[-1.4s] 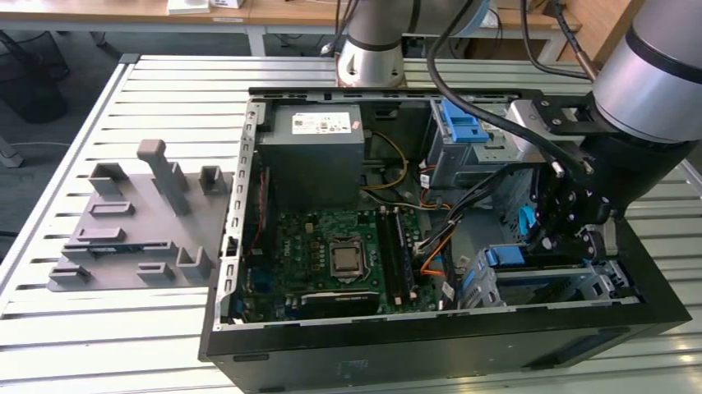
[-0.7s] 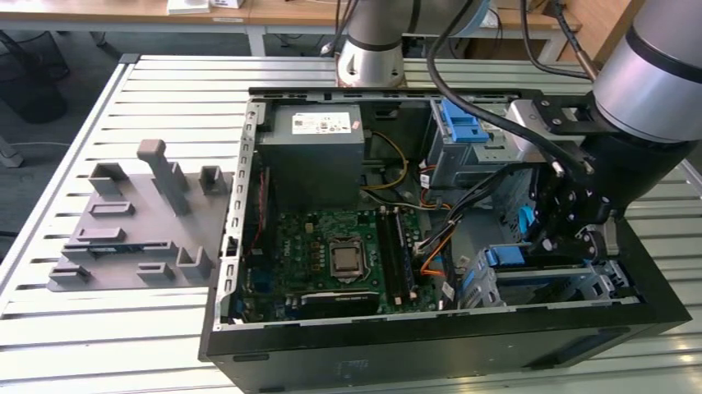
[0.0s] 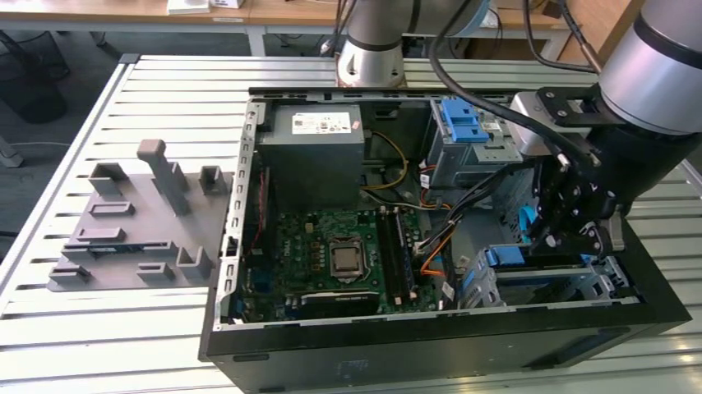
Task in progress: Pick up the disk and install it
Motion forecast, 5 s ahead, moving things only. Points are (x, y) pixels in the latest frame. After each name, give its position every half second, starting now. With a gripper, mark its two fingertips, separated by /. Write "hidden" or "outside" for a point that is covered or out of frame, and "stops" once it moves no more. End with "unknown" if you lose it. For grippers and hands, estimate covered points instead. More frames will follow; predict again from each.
gripper: (537, 236)/(542, 247) (539, 234)/(544, 245) (545, 239)/(545, 240) (549, 239)/(549, 240) (549, 241)/(549, 241) (549, 241)/(549, 242) (548, 242)/(549, 242) (548, 242)/(548, 243) (549, 241)/(550, 241) (551, 239)/(551, 239) (553, 236)/(553, 237)

